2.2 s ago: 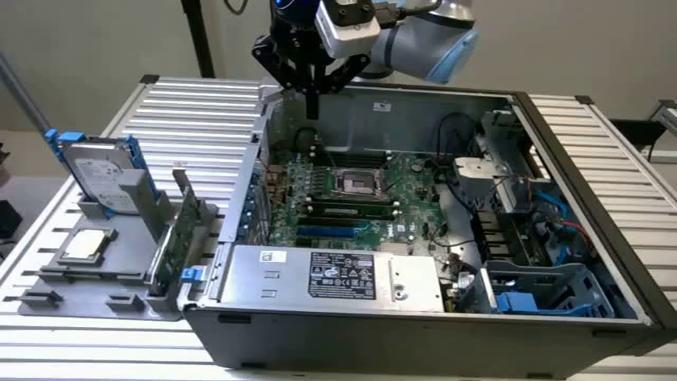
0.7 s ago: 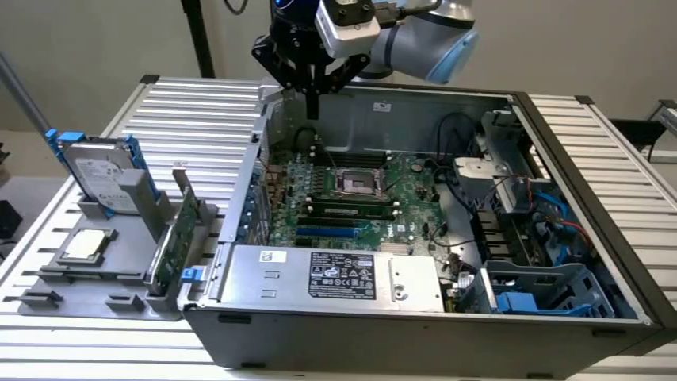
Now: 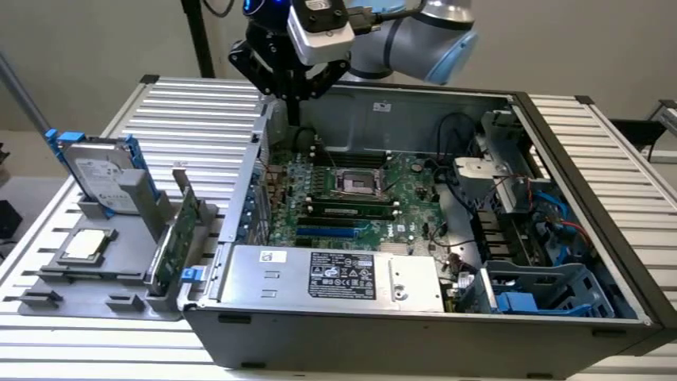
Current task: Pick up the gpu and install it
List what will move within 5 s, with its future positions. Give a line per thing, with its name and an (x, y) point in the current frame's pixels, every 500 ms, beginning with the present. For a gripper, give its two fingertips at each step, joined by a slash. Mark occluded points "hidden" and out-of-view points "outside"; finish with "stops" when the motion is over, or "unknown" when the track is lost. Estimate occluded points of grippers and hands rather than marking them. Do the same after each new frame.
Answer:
gripper: (297, 122)/(296, 122) (280, 127)/(280, 127) (261, 131)/(261, 131) (241, 134)/(241, 134) (223, 139)/(222, 139) (203, 143)/(203, 143) (185, 148)/(184, 148) (167, 153)/(167, 153) (151, 158)/(150, 158) (136, 164)/(135, 164) (134, 165)/(134, 165)

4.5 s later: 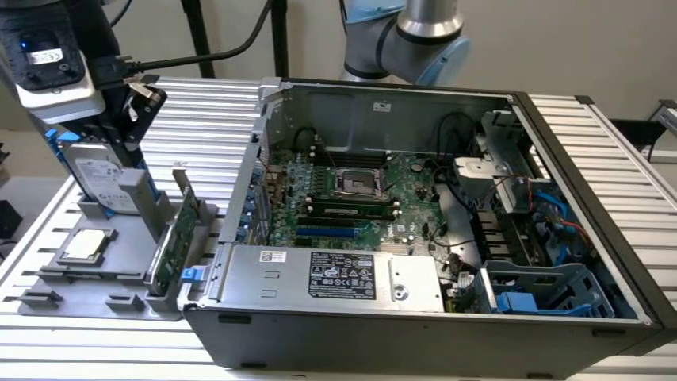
gripper: (136, 164)/(135, 164) (134, 165)/(134, 165) (134, 165)/(134, 165) (134, 165)/(134, 165) (140, 165)/(128, 165) (147, 165)/(120, 164) (150, 165)/(117, 163) (153, 170)/(119, 169) (154, 177)/(121, 175) (155, 186)/(122, 185) (156, 194)/(124, 192)

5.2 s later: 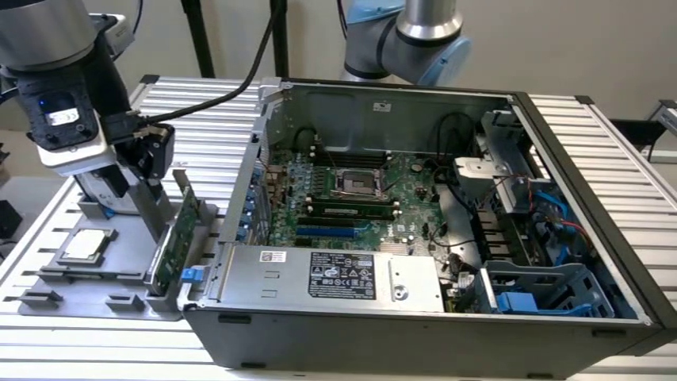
gripper: (157, 196)/(125, 195) (160, 202)/(128, 200) (164, 207)/(133, 205) (168, 211)/(138, 210) (171, 216)/(141, 214) (173, 221)/(143, 219) (175, 226)/(146, 223) (177, 230)/(149, 227) (179, 234)/(151, 231) (181, 238)/(153, 235) (183, 241)/(156, 239)

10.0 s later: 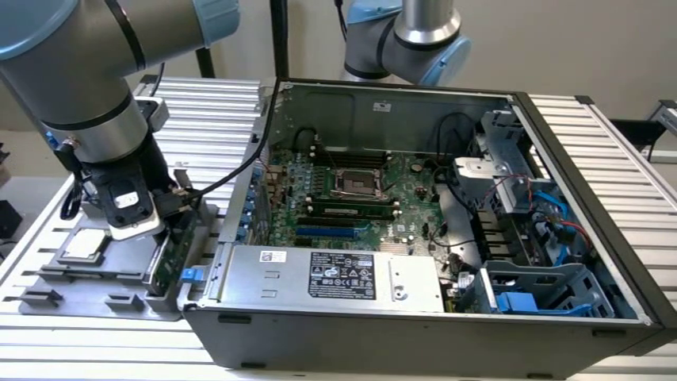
green graphics card: (175, 239) (175, 239) (174, 239) (172, 238) (168, 231) (163, 224) (159, 214) (154, 205) (150, 195) (154, 182) (162, 170)
gripper: (178, 241)/(166, 241) (178, 241)/(166, 241) (178, 241)/(166, 241) (177, 240)/(165, 239) (174, 233)/(161, 232) (169, 222)/(156, 222) (164, 211)/(151, 210) (159, 199)/(145, 198) (156, 186)/(142, 185) (159, 172)/(144, 171) (168, 157)/(152, 156)

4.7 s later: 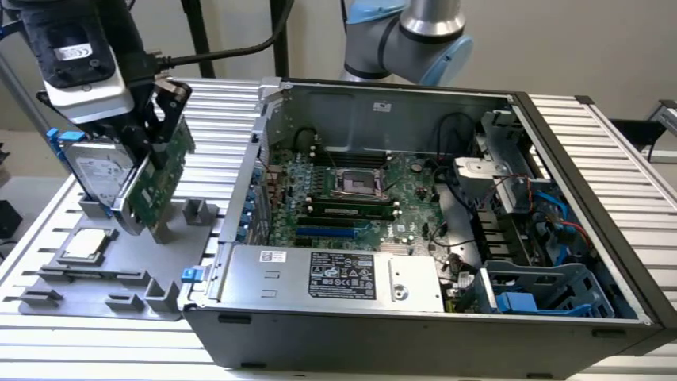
green graphics card: (156, 177) (166, 165) (179, 152) (197, 144) (218, 139) (241, 138) (261, 136) (276, 132) (291, 129) (308, 126) (332, 128)
gripper: (162, 166)/(146, 165) (173, 150)/(157, 150) (188, 134)/(171, 133) (207, 122)/(190, 121) (230, 119)/(213, 118) (253, 118)/(236, 117) (275, 116)/(258, 115) (290, 112)/(274, 111) (302, 108)/(285, 107) (320, 106)/(304, 106) (341, 110)/(325, 109)

